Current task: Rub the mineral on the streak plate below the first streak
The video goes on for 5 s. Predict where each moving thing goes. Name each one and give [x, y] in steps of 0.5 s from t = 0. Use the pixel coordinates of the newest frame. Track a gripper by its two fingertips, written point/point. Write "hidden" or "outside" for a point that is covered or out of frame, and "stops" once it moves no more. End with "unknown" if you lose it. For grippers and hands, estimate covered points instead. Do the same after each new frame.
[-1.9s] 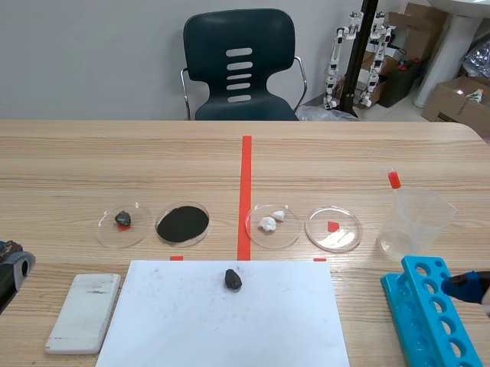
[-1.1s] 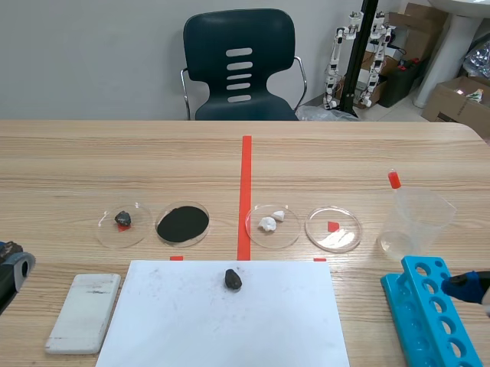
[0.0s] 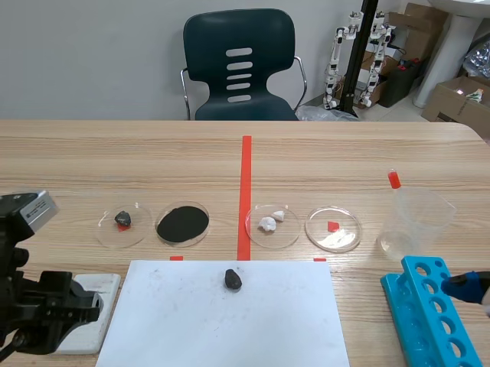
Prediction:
robot's left gripper: [81, 307]/[91, 307] [74, 301]/[85, 299] [60, 320]/[71, 318] [68, 321]/[79, 320] [65, 329]/[76, 328] [84, 325]/[94, 324] [76, 325]/[87, 324] [77, 322]/[87, 321] [53, 326]/[64, 325] [84, 323]/[94, 322] [61, 324]/[72, 323]

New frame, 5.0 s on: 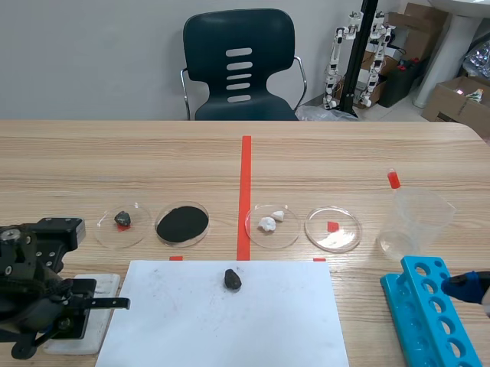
robot's left gripper: [61, 324]/[72, 323] [84, 321]/[95, 320] [58, 320]/[69, 320] outside/[11, 316] outside [54, 252]/[65, 254] [108, 274]/[118, 280] [107, 278]/[117, 284] stops

